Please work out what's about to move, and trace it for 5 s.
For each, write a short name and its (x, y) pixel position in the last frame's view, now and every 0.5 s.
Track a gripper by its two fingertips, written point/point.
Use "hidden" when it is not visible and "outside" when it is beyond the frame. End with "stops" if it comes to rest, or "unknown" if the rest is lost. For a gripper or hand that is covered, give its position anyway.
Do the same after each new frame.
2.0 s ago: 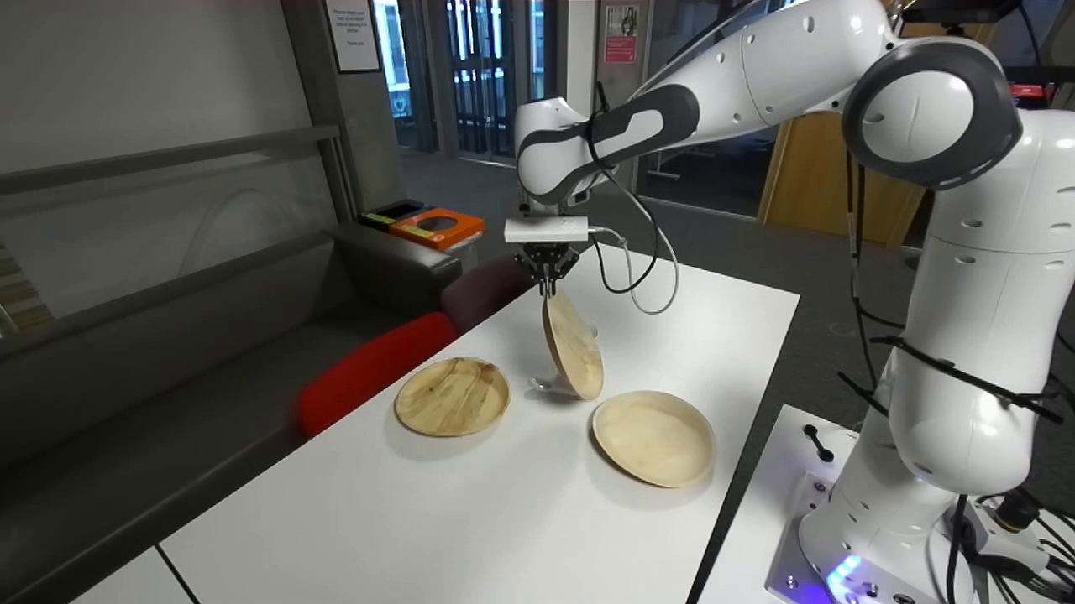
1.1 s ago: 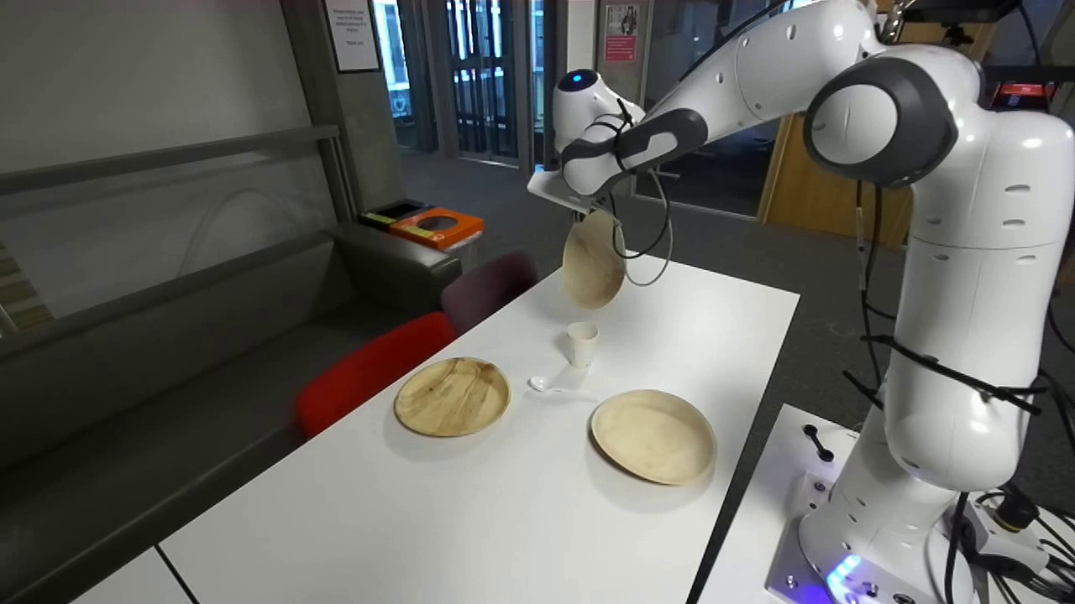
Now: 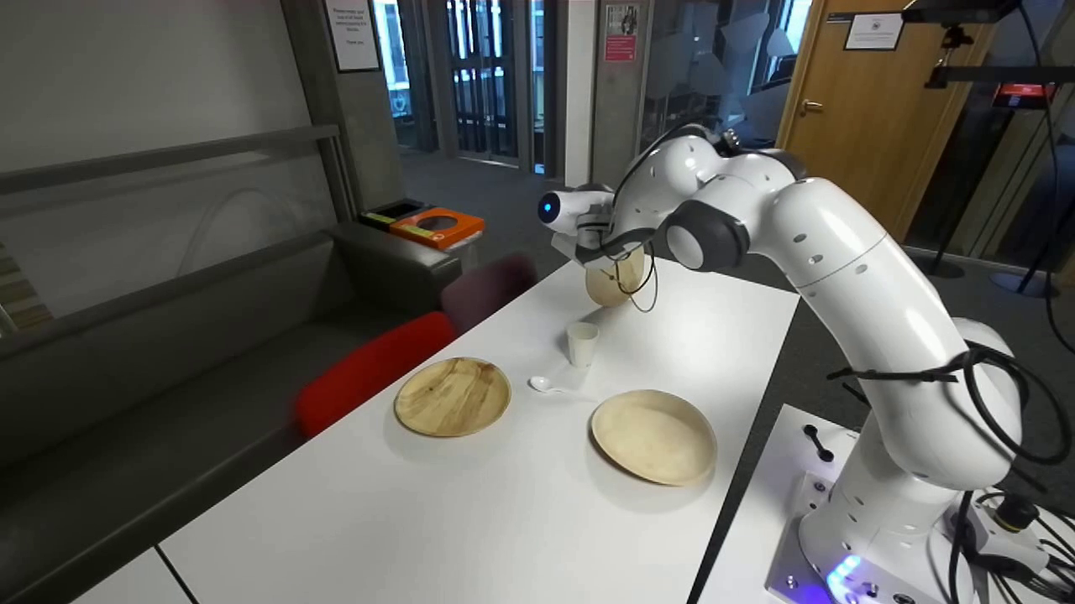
pale wooden plate: (615, 272) (622, 286) (629, 299) (635, 311) stops
gripper: (613, 232)/(611, 231) (611, 250)/(609, 249) (600, 276)/(586, 268) (600, 303)/(575, 290) (636, 337)/(608, 326) (674, 315)/(648, 304) (659, 322)/(640, 310) (650, 317)/(636, 301) (652, 304)/(650, 288) (646, 309)/(653, 293) (638, 317)/(647, 301)

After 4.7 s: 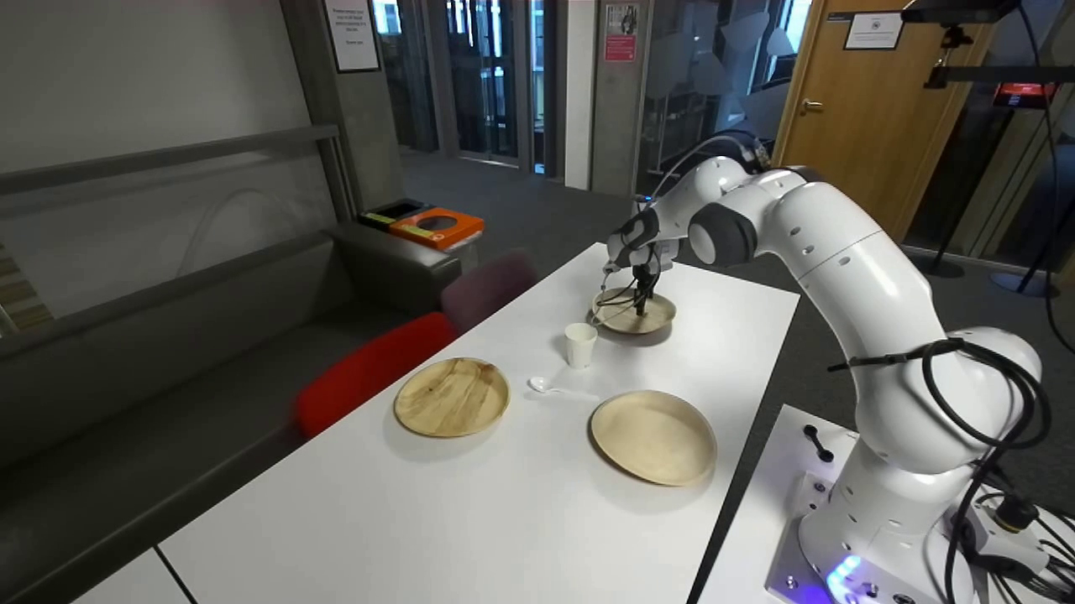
pale wooden plate: (633, 310) (633, 310) (629, 309) (628, 308) (627, 308) (627, 307) (621, 306) (614, 304) (608, 304) stops
gripper: (642, 314)/(650, 298) (635, 318)/(645, 301) (627, 316)/(638, 299) (622, 312)/(634, 296) (615, 308)/(630, 292) (606, 309)/(621, 293) (597, 304)/(616, 290) (590, 302)/(610, 289) (575, 300)/(596, 287) (576, 299)/(595, 285) (605, 308)/(619, 292)

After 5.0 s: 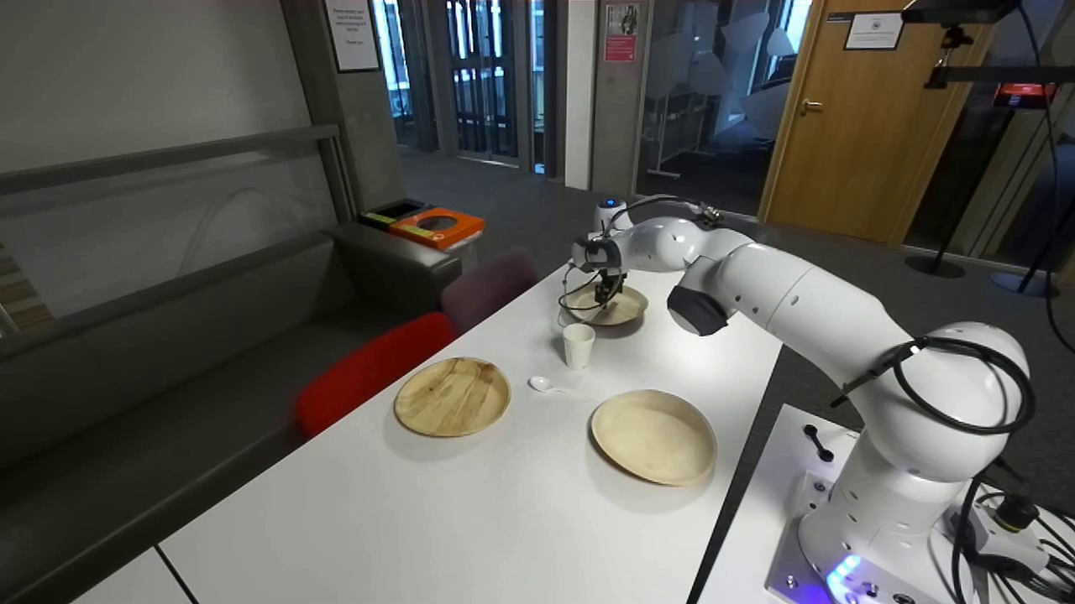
pale wooden plate: (605, 304) (607, 304) (602, 304) (598, 303) (596, 303) (593, 302) (581, 303) stops
gripper: (605, 308)/(619, 292) (615, 310)/(628, 293) (610, 314)/(623, 296) (602, 304)/(618, 288) (595, 306)/(611, 290) (592, 307)/(609, 290) (574, 313)/(591, 297) (575, 311)/(591, 296) (576, 306)/(592, 290) (572, 286)/(583, 270) (598, 284)/(599, 268)

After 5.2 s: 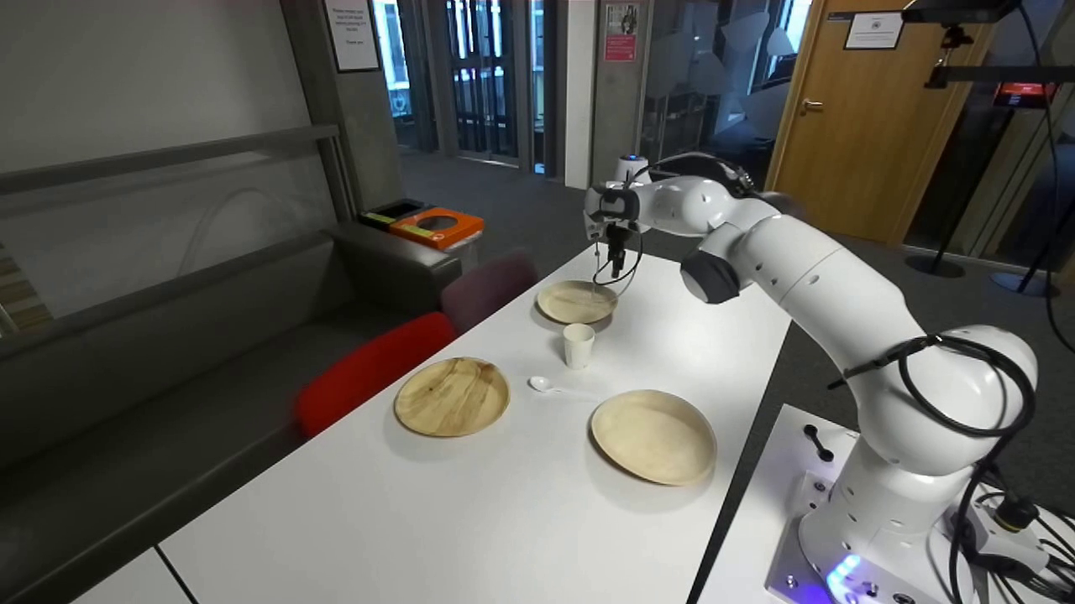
gripper: (615, 278)/(611, 261) (635, 271)/(621, 256) (636, 285)/(614, 273) (637, 288)/(614, 277) (657, 290)/(628, 284) (688, 295)/(655, 294) (705, 327)/(672, 333) (694, 359)/(661, 373) (679, 379)/(648, 396) (673, 393)/(644, 412) (657, 399)/(629, 421)

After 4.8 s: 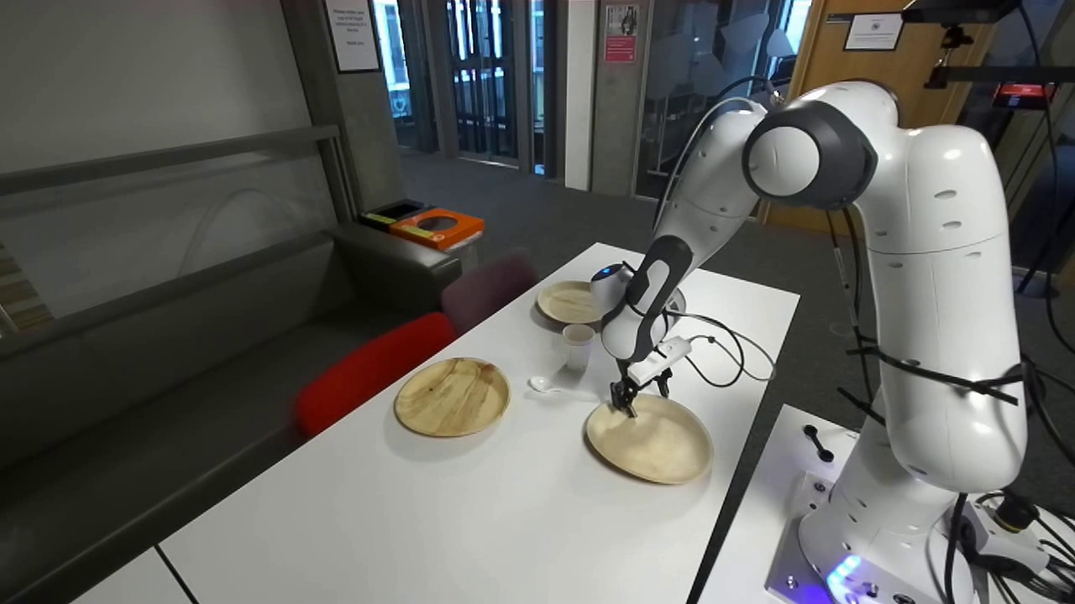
pale wooden plate: (648, 438) (636, 450) (631, 464) (629, 476) (627, 487) stops
gripper: (663, 396)/(634, 416) (651, 406)/(624, 430) (646, 419)/(620, 447) (643, 426)/(618, 456) (638, 435)/(614, 466) (635, 435)/(610, 466) (637, 416)/(611, 445) (624, 385)/(594, 409) (642, 349)/(602, 355) (680, 318)/(633, 312) (678, 326)/(632, 318)

